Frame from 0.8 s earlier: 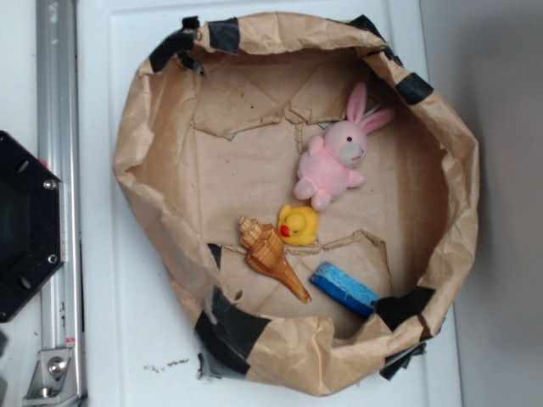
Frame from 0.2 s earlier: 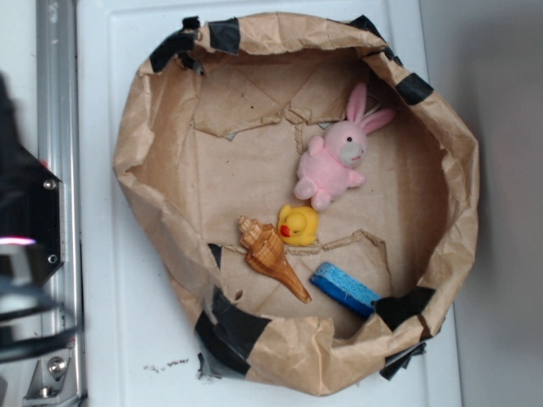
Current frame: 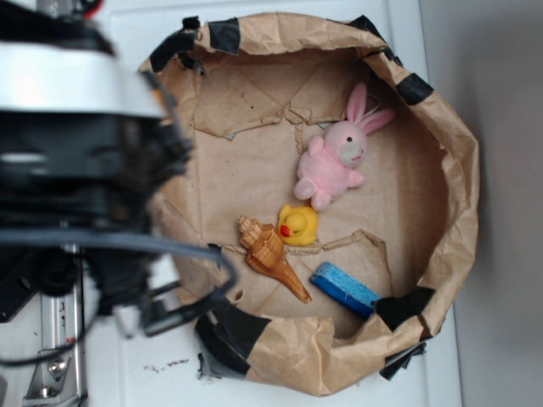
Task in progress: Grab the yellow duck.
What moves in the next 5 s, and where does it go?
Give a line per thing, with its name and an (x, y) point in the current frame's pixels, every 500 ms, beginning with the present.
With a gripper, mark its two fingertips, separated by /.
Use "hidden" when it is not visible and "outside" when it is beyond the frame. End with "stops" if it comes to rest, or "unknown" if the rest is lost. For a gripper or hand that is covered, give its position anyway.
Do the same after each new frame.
yellow rubber duck: (298, 226) (298, 226) (298, 226) hidden hidden hidden hidden hidden hidden hidden (298, 213)
pink plush bunny: (338, 155) (338, 155) (338, 155) (338, 156) (338, 157) (338, 158) (338, 157) (337, 157) (337, 156) (349, 158) (356, 159)
brown conch shell: (271, 257) (271, 257) (271, 257) (265, 259) (255, 261) (247, 264) (242, 265) (238, 266) (233, 267) stops
blue sponge: (347, 290) (347, 290) (347, 290) (346, 294) (344, 302) (343, 308) (341, 311) (340, 314) stops
black robot gripper: (170, 144)/(153, 242) (256, 141)/(246, 222) (292, 146)/(287, 223) (304, 156)/(299, 234) (298, 169)/(292, 250) (294, 181)/(288, 261) (294, 185)/(293, 254) (294, 190)/(298, 247) (294, 195)/(303, 239) (300, 192)/(309, 235) (304, 190)/(312, 232)

